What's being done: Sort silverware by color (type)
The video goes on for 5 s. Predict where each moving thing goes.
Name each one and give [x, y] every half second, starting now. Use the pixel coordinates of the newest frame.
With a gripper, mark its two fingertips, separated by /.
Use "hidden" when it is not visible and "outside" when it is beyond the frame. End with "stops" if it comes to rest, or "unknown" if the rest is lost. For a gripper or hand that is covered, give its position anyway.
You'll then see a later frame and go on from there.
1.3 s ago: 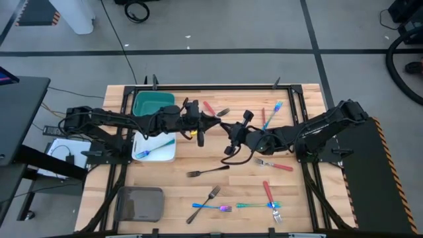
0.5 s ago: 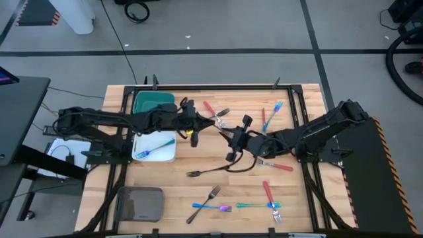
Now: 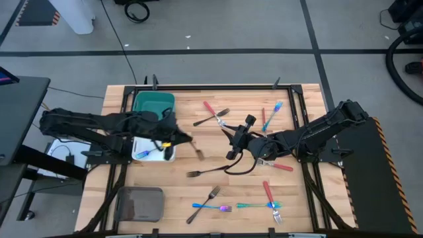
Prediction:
black metal fork: [194, 145] [174, 164] [154, 182] [134, 201] [139, 201] [145, 202] [147, 202] stops
robot's left gripper: [192, 139]/[192, 139] [165, 157]/[165, 157] [145, 173]/[145, 173] [138, 186]/[138, 186] [141, 192]/[141, 193] [143, 193]/[143, 194] [154, 180]/[155, 181] [179, 156]/[180, 158] [191, 155]/[191, 156] [203, 144]/[203, 145] [198, 114]/[198, 115]
robot's right gripper: [222, 129]/[224, 125] [222, 121]/[225, 118] [223, 119]/[225, 116] [223, 116]/[226, 113] [225, 110]/[227, 107] [224, 105]/[227, 102] [224, 105]/[226, 102] [223, 109]/[225, 105] [222, 116]/[224, 113] [223, 119]/[225, 115] [224, 113]/[226, 110]

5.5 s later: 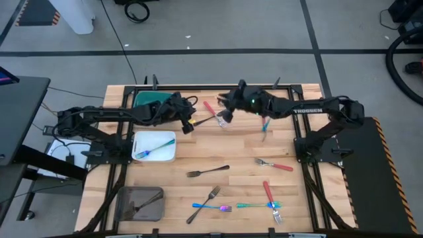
robot's left gripper: [195, 110]/[196, 111] [194, 107]/[195, 108] [193, 108]/[194, 109] [194, 107]/[194, 109] [197, 105]/[197, 106] [198, 109]/[199, 110] [203, 124]/[204, 125] [203, 136]/[204, 137] stops
robot's right gripper: [217, 98]/[218, 95] [207, 99]/[208, 96] [207, 101]/[209, 99] [210, 105]/[211, 103] [208, 109]/[210, 107] [212, 115]/[214, 113] [211, 111]/[214, 108] [214, 118]/[217, 115] stops

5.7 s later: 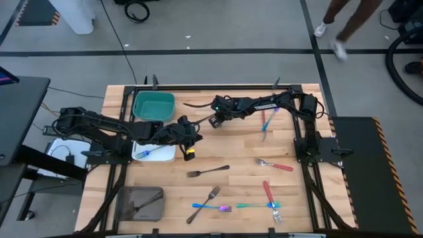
red-handled fork: hidden hidden [218, 113] [218, 112] [216, 112] [222, 104] [231, 91] [236, 81] [236, 82] [234, 84] [229, 90]
robot's left gripper: [203, 137]/[203, 138] [203, 137]/[203, 138] [203, 137]/[203, 138] [203, 137]/[203, 138] [202, 137]/[203, 138] [202, 137]/[203, 138] [205, 128]/[205, 129] [205, 125]/[205, 126] [204, 115]/[204, 116] [206, 118]/[208, 122] [214, 104]/[216, 109]
robot's right gripper: [218, 116]/[221, 114] [217, 115]/[220, 113] [218, 115]/[221, 113] [218, 118]/[221, 116] [220, 117]/[221, 116] [225, 110]/[225, 110] [236, 93]/[237, 92] [242, 87]/[243, 86] [241, 88]/[242, 87] [241, 88]/[242, 87] [235, 96]/[236, 95]

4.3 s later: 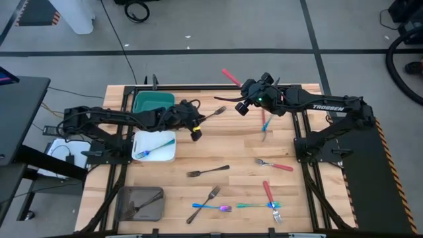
red-handled fork: [236, 82] [231, 88] [226, 92] [220, 96] [216, 101] [213, 102] [210, 103] [210, 103] [209, 103] [208, 102] hidden
robot's left gripper: [205, 118]/[206, 120] [213, 107]/[215, 112] [215, 101]/[217, 105] [214, 97]/[215, 100] [212, 92]/[213, 95] [213, 95]/[214, 95] [214, 97]/[214, 98] [214, 96]/[214, 96] [214, 95]/[214, 96] [203, 93]/[203, 93] [174, 84]/[174, 85]
robot's right gripper: [241, 88]/[242, 87] [238, 92]/[239, 91] [230, 98]/[231, 97] [228, 102]/[229, 100] [224, 108]/[224, 107] [220, 107]/[221, 106] [219, 108]/[221, 106] [219, 108]/[221, 105] [220, 103]/[222, 100] [223, 101]/[225, 98] [227, 104]/[228, 101]

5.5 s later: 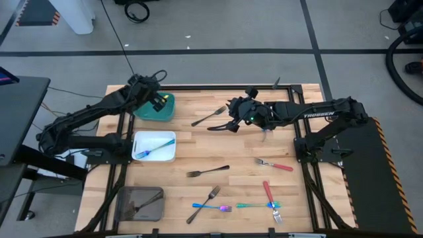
robot's left gripper: [155, 88]/[156, 88] [152, 91]/[153, 93] [158, 87]/[159, 88] [160, 88]/[162, 90] [172, 101]/[173, 103] [180, 114]/[181, 116] [188, 120]/[189, 122] [190, 129]/[190, 131] [190, 134]/[190, 136] [190, 138]/[190, 140] [190, 146]/[190, 148]
robot's right gripper: [227, 104]/[228, 101] [227, 104]/[228, 101] [227, 104]/[228, 101] [227, 105]/[229, 102] [228, 105]/[229, 102] [227, 99]/[228, 96] [228, 100]/[230, 95] [251, 105]/[256, 102] [254, 134]/[258, 130] [228, 153]/[229, 147] [209, 162]/[208, 155]

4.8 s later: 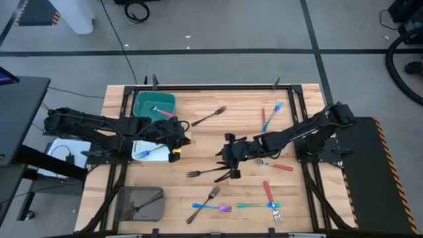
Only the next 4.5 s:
black metal fork: [208, 171] [208, 171] [208, 171] [208, 171] [208, 171] [208, 171] [208, 171] [208, 171] [207, 166] [207, 163]
robot's left gripper: [190, 142]/[191, 144] [189, 150]/[189, 152] [189, 150]/[189, 152] [191, 149]/[192, 151] [192, 149]/[192, 151] stops
robot's right gripper: [216, 162]/[216, 155] [206, 164]/[206, 158] [207, 172]/[207, 166] [208, 176]/[207, 170] [206, 173]/[205, 166] [206, 173]/[205, 167] [207, 175]/[206, 169] [206, 171]/[206, 167] [206, 167]/[206, 166] [207, 160]/[207, 160]

